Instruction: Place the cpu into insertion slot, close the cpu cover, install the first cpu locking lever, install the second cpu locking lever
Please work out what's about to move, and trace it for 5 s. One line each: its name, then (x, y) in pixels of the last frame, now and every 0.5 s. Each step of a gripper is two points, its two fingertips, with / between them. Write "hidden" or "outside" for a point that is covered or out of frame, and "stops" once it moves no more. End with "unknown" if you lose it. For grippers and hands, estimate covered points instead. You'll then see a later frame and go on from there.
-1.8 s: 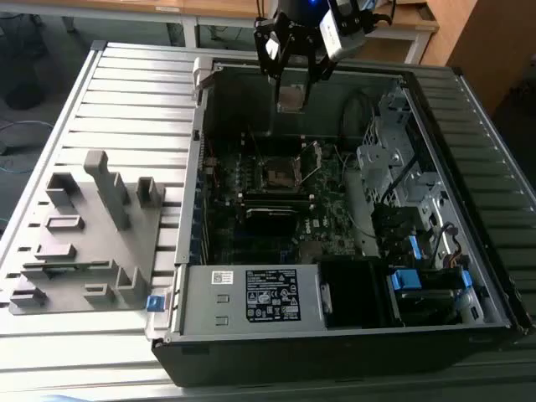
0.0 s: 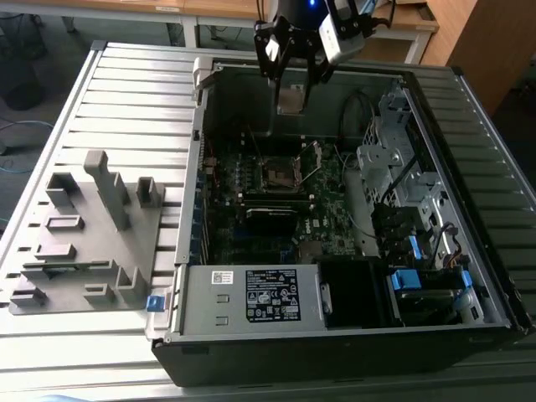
square silver CPU chip: (291, 101) (291, 103) (290, 104) (290, 105) (290, 106) (290, 108) (289, 110) stops

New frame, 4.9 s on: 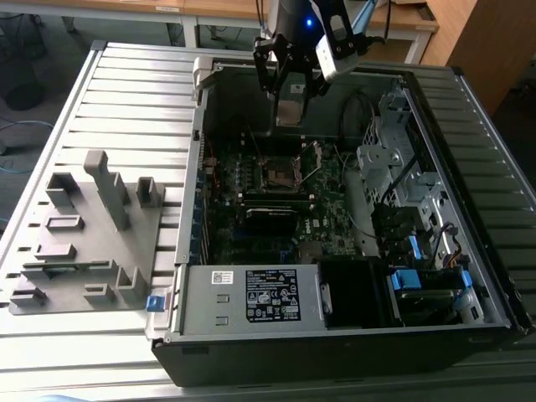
square silver CPU chip: (289, 113) (288, 118) (288, 122) (287, 127) (287, 132) (286, 134) (286, 134) (286, 136) (286, 138) stops
gripper: (289, 122)/(263, 121) (289, 126)/(263, 125) (288, 130)/(263, 129) (288, 134)/(263, 134) (287, 138)/(263, 138) (287, 140)/(263, 139) (287, 140)/(263, 139) (288, 142)/(264, 140) (288, 145)/(265, 141) stops

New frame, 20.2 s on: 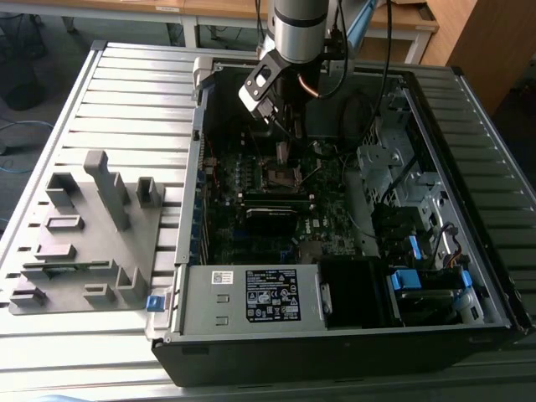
square silver CPU chip: (286, 152) (285, 154) (285, 156) (284, 157) (283, 159) (283, 162) (282, 165) (281, 167) stops
gripper: (282, 167)/(280, 150) (282, 167)/(280, 150) (282, 168)/(279, 152) (281, 169)/(278, 153) (280, 171)/(277, 155) (279, 173)/(276, 157) (277, 177)/(274, 161) (275, 178)/(272, 162) stops

